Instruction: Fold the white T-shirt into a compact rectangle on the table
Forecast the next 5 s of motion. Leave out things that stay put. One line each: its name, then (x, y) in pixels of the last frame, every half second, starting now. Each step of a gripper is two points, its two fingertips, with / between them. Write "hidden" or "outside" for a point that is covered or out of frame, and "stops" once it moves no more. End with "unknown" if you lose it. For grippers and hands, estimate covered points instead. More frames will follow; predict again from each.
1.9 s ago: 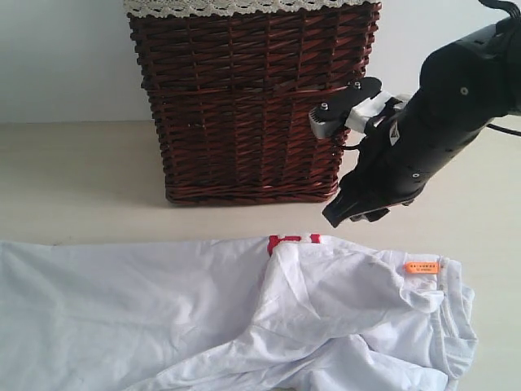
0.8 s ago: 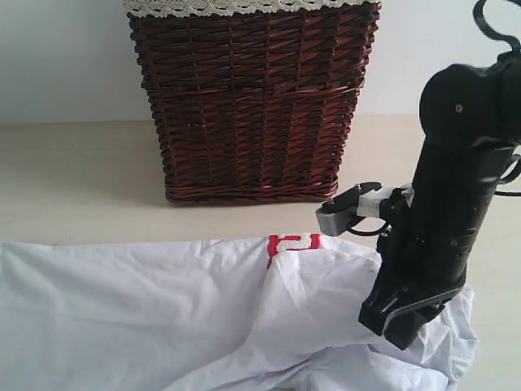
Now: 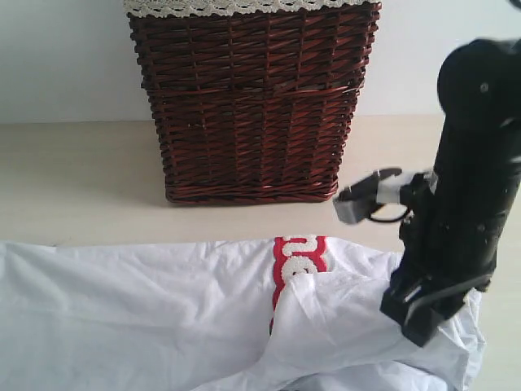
robot's right gripper: (416, 353)/(441, 325) (357, 387)/(384, 335) outside outside outside outside (332, 313)/(332, 310) (334, 278)/(332, 244) (366, 285)/(372, 237) (362, 251)/(381, 197) (382, 211)/(384, 207)

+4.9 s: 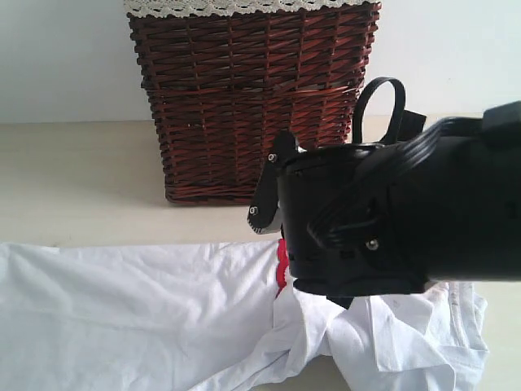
robot's right gripper: (379, 217)/(384, 204) (375, 311)/(375, 310) outside (439, 328)/(440, 328) (385, 310)/(395, 296) (308, 326)/(308, 326) (312, 303)/(312, 303) (330, 358)/(330, 358) outside outside outside

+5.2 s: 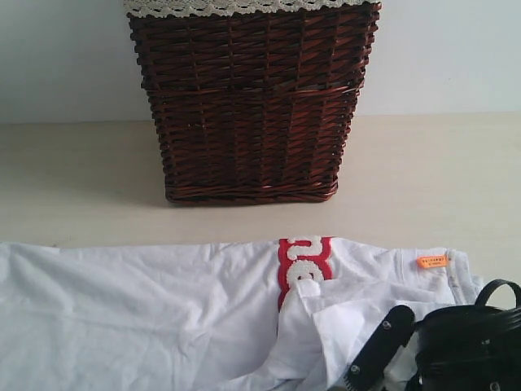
white T-shirt: (242, 318) (260, 320) (260, 320) (260, 320) (260, 320) (260, 320) (260, 320) (260, 320) (262, 319) stops
robot's right gripper: outside outside outside (459, 365)/(475, 326) (384, 377)/(384, 376) (316, 342)/(316, 342) (336, 298)/(337, 296) (371, 308)/(371, 307) (335, 304)/(335, 304) (309, 272)/(310, 272) (363, 258)/(363, 258)

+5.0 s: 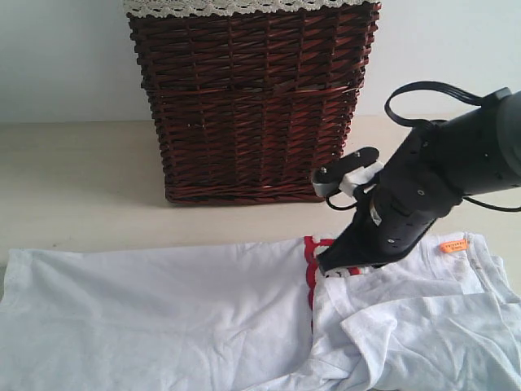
robot's right gripper: (363, 258)/(363, 258) (372, 249)/(373, 249) (426, 268)/(427, 268) (437, 239)/(438, 239) (463, 248)/(463, 248) (430, 211)/(466, 207) (438, 278)/(486, 269) (452, 326)/(482, 320) (460, 290)/(460, 290) (409, 303)/(410, 261) (427, 332)/(419, 307)

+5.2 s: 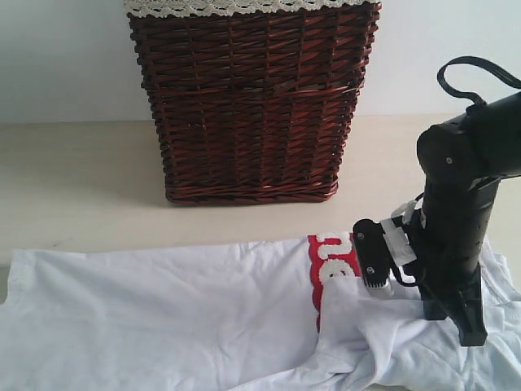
robot's right gripper: (435, 317)/(434, 314) (409, 277)/(408, 275) (403, 289)/(398, 256) (395, 239)/(396, 235) (392, 318)/(392, 318) (385, 331)/(385, 331) (449, 272)/(482, 247) (471, 283)/(519, 290) (451, 294)/(508, 306) (458, 283)/(516, 290) (451, 292)/(508, 300)

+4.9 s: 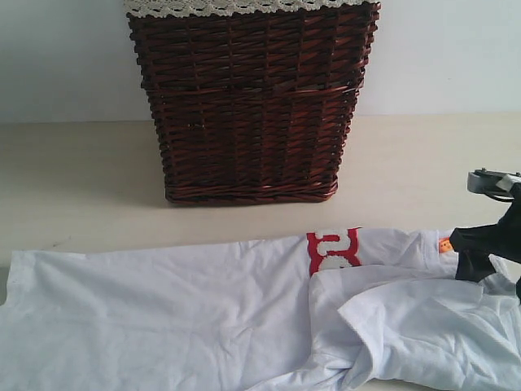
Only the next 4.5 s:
white T-shirt: (264, 314) (264, 314) (329, 318) (341, 303) (314, 291) (238, 315) (230, 324) (230, 324) (230, 324) (220, 318)
robot's right gripper: (458, 294)/(515, 300) (449, 301)/(477, 307) outside (518, 190)/outside (313, 183)/(321, 183) (107, 317)/(162, 303) (190, 321)/(247, 284) (291, 376)/(330, 324) (289, 365)/(295, 345) (266, 249)/(269, 244)

